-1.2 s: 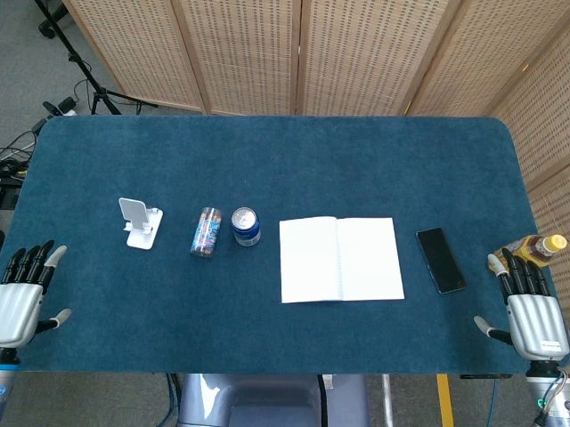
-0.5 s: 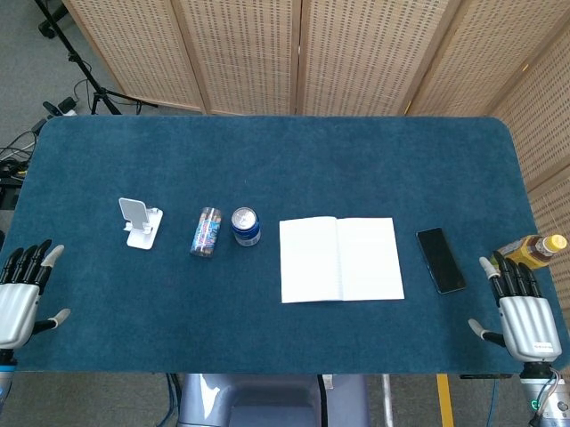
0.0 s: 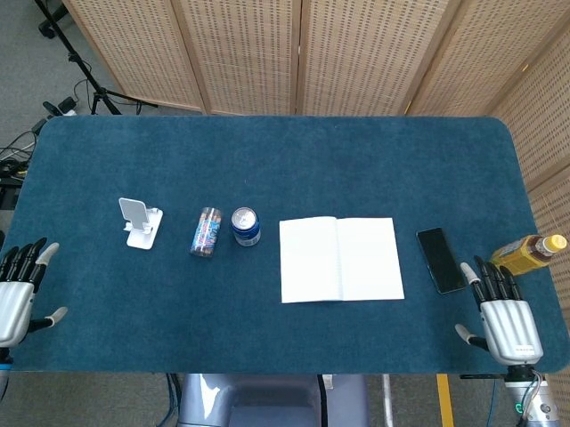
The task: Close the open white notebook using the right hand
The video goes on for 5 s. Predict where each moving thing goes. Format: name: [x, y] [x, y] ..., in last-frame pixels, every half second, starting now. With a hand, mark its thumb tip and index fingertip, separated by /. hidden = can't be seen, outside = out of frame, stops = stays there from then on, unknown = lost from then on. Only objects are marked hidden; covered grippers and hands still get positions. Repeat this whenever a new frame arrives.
left robot hand: [66, 309]/[58, 245] [66, 309]/[57, 244] [68, 310]/[59, 245] [68, 309]/[59, 245] [69, 309]/[60, 245] [71, 310]/[65, 246] [74, 312]/[70, 247] [76, 312]/[71, 248] [76, 312]/[72, 248] stops
right robot hand: [457, 326]/[462, 263] [396, 333]/[390, 273] [354, 330]/[345, 271] [341, 325]/[332, 268] [330, 325]/[321, 270] [324, 318]/[315, 263] [321, 309]/[312, 255] [320, 307]/[310, 253] [319, 306]/[309, 252] [317, 303]/[309, 250] [324, 292]/[315, 246]

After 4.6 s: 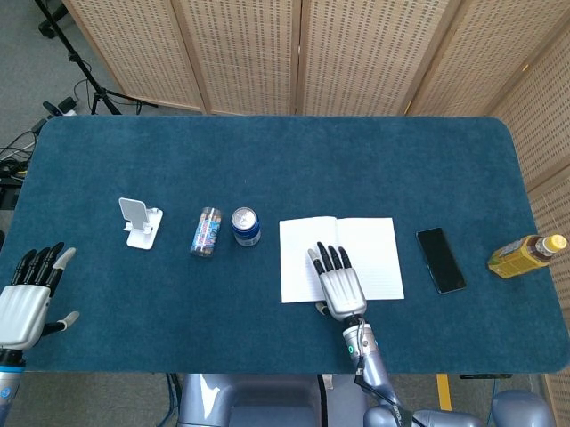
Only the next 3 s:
white notebook with yellow stripe: [341, 259] [347, 248] [355, 242] [368, 241] [375, 240] [378, 241] [379, 243]
left robot hand: [78, 313]/[75, 249] [80, 313]/[76, 250] [81, 313]/[77, 250] [81, 313]/[77, 249] [82, 313]/[77, 249] [83, 314]/[79, 251] [87, 317]/[85, 254]
right robot hand: [317, 303]/[309, 250] [325, 289]/[317, 246] [334, 279]/[327, 239] [347, 274]/[345, 231] [366, 265]/[369, 219] [391, 262]/[397, 215] [428, 285]/[429, 239]

